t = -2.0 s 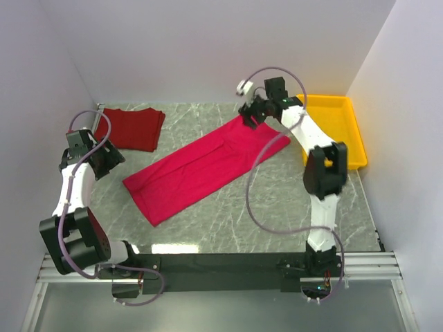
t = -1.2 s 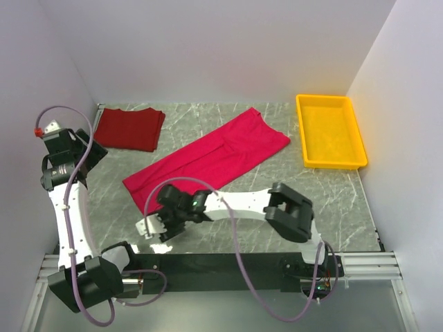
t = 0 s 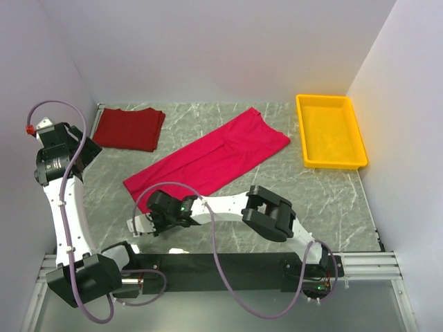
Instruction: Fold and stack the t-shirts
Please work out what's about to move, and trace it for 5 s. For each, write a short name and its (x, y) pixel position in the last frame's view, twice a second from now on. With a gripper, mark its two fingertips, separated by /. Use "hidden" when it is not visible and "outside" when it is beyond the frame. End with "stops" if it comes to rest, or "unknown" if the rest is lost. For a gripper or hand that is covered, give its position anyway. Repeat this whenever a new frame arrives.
bright pink t-shirt: (206, 165) (214, 171) (221, 185) (221, 185) (221, 185) (221, 185) (221, 185) (220, 185) (218, 185) (207, 182) (200, 178)
robot's left gripper: (79, 165)/(95, 149) (93, 167)/(108, 152) (122, 177)/(134, 163) (162, 163)/(174, 155) (196, 143)/(206, 139) (209, 138)/(217, 134) (214, 138)/(221, 136) (219, 138)/(219, 138) (215, 137)/(215, 137) (187, 136)/(187, 136) (176, 135)/(176, 135)
robot's right gripper: (158, 224)/(158, 224) (194, 242)/(194, 242) (228, 262)/(224, 256) (228, 197)/(228, 181) (271, 153)/(282, 147) (272, 153)/(283, 149) (271, 152)/(282, 149) (272, 152)/(282, 149) (274, 152)/(285, 149) stops

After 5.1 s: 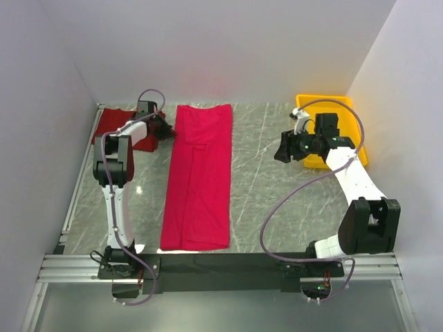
robot's left gripper: (176, 134)/(176, 134) (175, 133)/(178, 130) (157, 124)/(170, 116) (150, 202)/(160, 186) (153, 230)/(162, 214) (154, 245)/(165, 230) (156, 243)/(165, 232) (161, 240)/(163, 236) (159, 240)/(168, 229) (156, 244)/(165, 234) (161, 251)/(169, 241)
robot's right gripper: (274, 157)/(285, 153) (257, 174)/(265, 164) (244, 213)/(238, 196) (230, 246)/(222, 230) (227, 244)/(219, 228) (228, 239)/(221, 222) (228, 239)/(221, 222) (228, 240)/(220, 223) (224, 240)/(215, 224) (223, 240)/(214, 224) (224, 235)/(216, 219)

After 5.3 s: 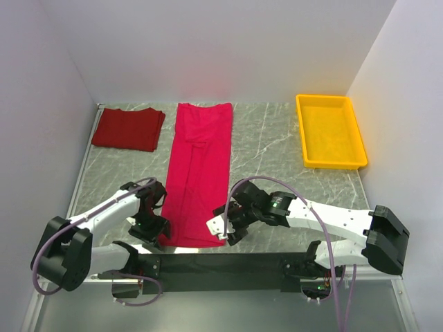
robot's left gripper: (161, 249)/(168, 239) (161, 250)/(167, 240) (164, 249)/(169, 241) (171, 245)/(171, 245) (169, 241)/(169, 241) (169, 241)/(169, 241) (169, 240)/(169, 240) (170, 239)/(170, 239) (170, 239)/(170, 239) (173, 231)/(173, 231) (176, 218)/(176, 218)
robot's right gripper: (225, 235)/(216, 218) (225, 235)/(217, 218) (225, 233)/(217, 216) (223, 229)/(216, 212) (232, 246)/(221, 232) (226, 249)/(217, 237) (221, 247)/(215, 239) (218, 245)/(215, 239) (216, 242)/(216, 242) (219, 230)/(219, 230) (222, 212)/(222, 212)

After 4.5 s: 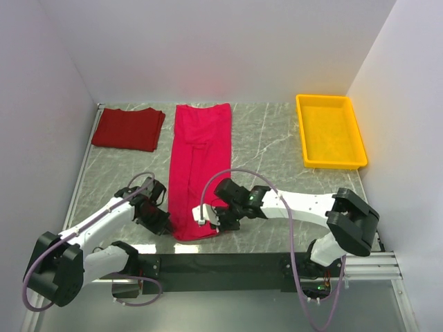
bright pink t-shirt: (200, 172) (200, 169) (201, 166) (201, 163) (200, 159) (200, 157) (200, 155) (200, 153) (200, 151) stops
robot's left gripper: (172, 233)/(172, 233) (176, 218)/(176, 218) (180, 224)/(180, 224) (177, 214)/(177, 214) (174, 190)/(174, 190) (176, 173)/(176, 173) (179, 165)/(179, 165) (180, 158)/(180, 158) (180, 156)/(180, 156) (179, 151)/(179, 151) (181, 148)/(181, 148)
robot's right gripper: (219, 231)/(219, 231) (222, 213)/(222, 213) (220, 211)/(220, 211) (221, 201)/(221, 201) (217, 192)/(217, 192) (220, 180)/(220, 180) (217, 172)/(217, 172) (220, 167)/(220, 167) (220, 162)/(220, 162) (219, 153)/(219, 153) (221, 148)/(221, 148)

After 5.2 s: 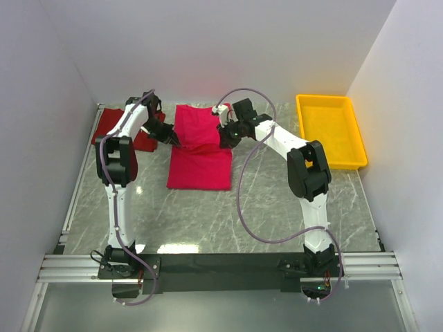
robot's left gripper: (181, 147)/(181, 147) (180, 144)/(182, 141) (172, 135)/(177, 128) (167, 151)/(174, 145) (175, 139)/(182, 137) (175, 140)/(181, 139) (177, 143)/(181, 142) (178, 141)/(178, 141) (172, 139)/(175, 138) (152, 133)/(166, 128) (156, 184)/(167, 176)
robot's right gripper: (221, 147)/(221, 147) (222, 149)/(223, 148) (218, 139)/(222, 136) (231, 149)/(235, 146) (233, 154)/(237, 150) (234, 155)/(238, 151) (235, 154)/(239, 151) (235, 154)/(239, 151) (235, 155)/(239, 151) (230, 177)/(232, 169) (221, 196)/(221, 185)

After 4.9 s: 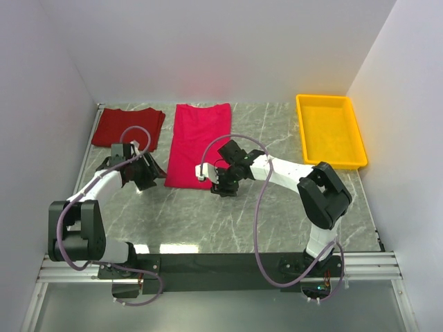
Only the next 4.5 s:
bright pink t-shirt: (199, 147) (199, 147) (199, 147) (199, 147) (200, 149) (202, 156) (203, 166) stops
robot's left gripper: (156, 183)/(166, 175) (161, 184)/(170, 177) (165, 187)/(170, 182) (169, 184)/(169, 184) (169, 184)/(169, 184) (170, 184)/(170, 184) (167, 183)/(167, 183) (169, 158)/(169, 158) (171, 149)/(171, 149) (173, 149)/(173, 149)
robot's right gripper: (221, 196)/(221, 186) (224, 195)/(223, 184) (224, 194)/(224, 183) (223, 192)/(223, 182) (223, 186)/(223, 186) (225, 191)/(225, 191) (230, 193)/(230, 193) (225, 170)/(225, 170) (228, 160)/(228, 160) (227, 153)/(227, 153)

